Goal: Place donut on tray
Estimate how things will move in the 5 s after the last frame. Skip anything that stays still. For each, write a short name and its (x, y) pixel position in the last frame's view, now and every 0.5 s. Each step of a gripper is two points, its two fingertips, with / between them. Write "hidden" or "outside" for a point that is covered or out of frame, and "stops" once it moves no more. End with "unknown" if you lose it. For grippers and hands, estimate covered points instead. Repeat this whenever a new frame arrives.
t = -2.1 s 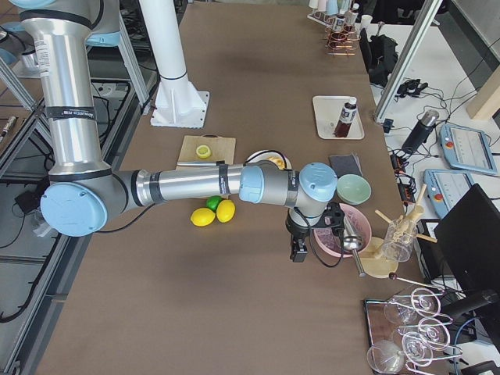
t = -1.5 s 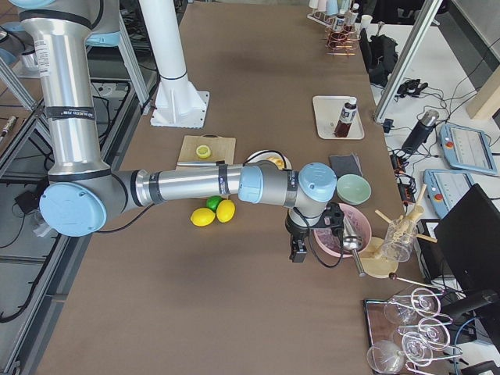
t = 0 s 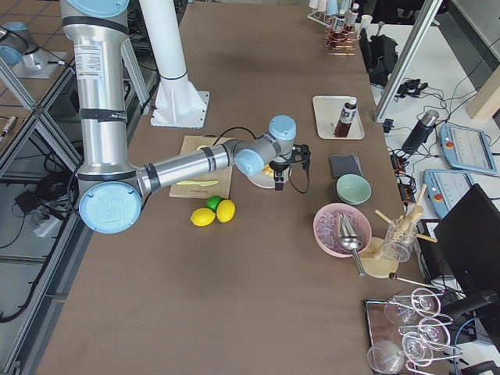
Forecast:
white round plate: (268, 169) (268, 169) (268, 169) (269, 166) (271, 157) (273, 148) (278, 129) (288, 96) (283, 76) (280, 67) (281, 65)
golden donut: (273, 167) hidden hidden hidden hidden hidden hidden (294, 89) (287, 75) (284, 66) (284, 64)
robot's left gripper: outside outside outside outside outside outside outside outside outside outside/(293, 2) (293, 19)/(294, 20)
robot's right gripper: (275, 169)/(277, 189) (270, 178)/(271, 197) (266, 178)/(267, 196) (265, 180)/(265, 193) (264, 184)/(264, 186) (267, 167)/(266, 169) (280, 147)/(280, 149) (285, 108)/(285, 109) (276, 84)/(276, 85) (272, 76)/(272, 77) (273, 76)/(273, 77)

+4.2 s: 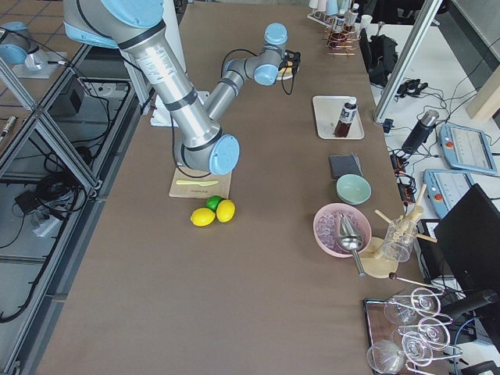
white round plate: (280, 68) (280, 66) (282, 65) (284, 64) (286, 64) (287, 63) (287, 63) (287, 62) (287, 62) (287, 62) (285, 54)
golden donut: (284, 67) (284, 65) (285, 64) (287, 64) (289, 63) (290, 62) (290, 62) (290, 61) (290, 61) (290, 61) (289, 53)
robot's left gripper: outside (293, 8)/(293, 11) (291, 27)/(292, 27) (285, 42)/(286, 41) (282, 50)/(282, 49) (281, 52)/(281, 52) stops
robot's right gripper: (273, 77)/(273, 78) (272, 76)/(272, 77) (274, 76)/(274, 77) (276, 75)/(276, 76) (278, 75)/(278, 76) (278, 75)/(278, 76) (278, 75)/(278, 75) (279, 74)/(278, 75) (282, 70)/(280, 79) (287, 62)/(283, 80) (293, 65)/(288, 83)

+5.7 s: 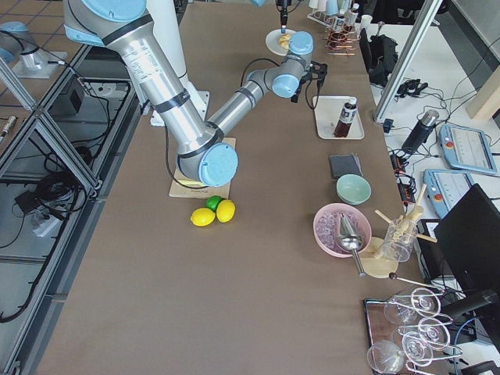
white round plate: (284, 42) (284, 39) (291, 45) (300, 55) (309, 67) (320, 81) (330, 94) (332, 98) (334, 103) (335, 107) (335, 110)
golden donut: (287, 41) (288, 38) (294, 44) (303, 54) (312, 65) (323, 79) (332, 91) (334, 96) (336, 100) (336, 104) (334, 108)
robot's left gripper: (282, 34)/(283, 34) (281, 29)/(281, 29) (285, 31)/(285, 31) (293, 39)/(294, 39) (303, 61)/(303, 61) (311, 72)/(311, 72) (318, 86)/(319, 86) (324, 91)/(324, 91) (322, 96)/(322, 96) (319, 100)/(320, 100) (316, 98)/(324, 99)
robot's right gripper: (299, 82)/(295, 100) (309, 114)/(307, 133) (302, 160)/(303, 182) (290, 199)/(292, 223) (284, 230)/(287, 256) (277, 251)/(281, 278) (271, 257)/(275, 284) stops

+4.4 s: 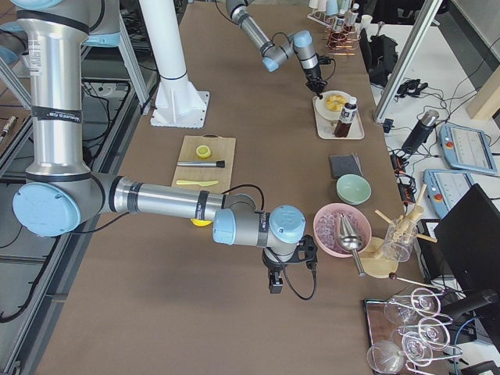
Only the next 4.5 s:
robot's left gripper: (320, 99)/(320, 99) (316, 99)/(323, 100) (317, 91)/(329, 92) (312, 74)/(323, 75) (301, 42)/(309, 47) (296, 18)/(299, 26) outside/(293, 7) outside outside outside
robot's right gripper: (269, 258)/(272, 286) (269, 258)/(271, 285) (269, 257)/(272, 284) (271, 255)/(274, 283) (273, 255)/(276, 283) (273, 256)/(276, 284) (283, 248)/(287, 276) (297, 235)/(302, 262) stops

